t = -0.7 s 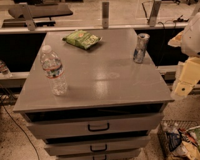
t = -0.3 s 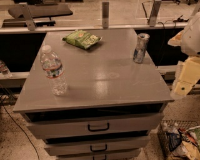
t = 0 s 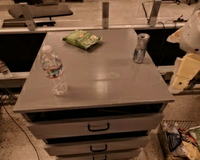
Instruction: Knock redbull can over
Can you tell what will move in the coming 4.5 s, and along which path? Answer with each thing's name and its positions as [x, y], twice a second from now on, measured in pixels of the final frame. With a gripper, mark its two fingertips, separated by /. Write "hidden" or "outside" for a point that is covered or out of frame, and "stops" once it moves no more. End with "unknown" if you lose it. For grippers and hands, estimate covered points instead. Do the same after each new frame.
silver and blue Red Bull can: [141, 48] [141, 48] [141, 48] [141, 48] [141, 48] [139, 49] [134, 50] [119, 58] [115, 59] [114, 58]
robot gripper: [174, 91]/[168, 40] [171, 76]/[170, 33] [163, 67]/[166, 31] [156, 63]/[160, 33] [151, 62]/[156, 37] [144, 63]/[146, 39] [135, 67]/[129, 42] [130, 70]/[120, 41] [133, 68]/[123, 37] [137, 65]/[128, 33]

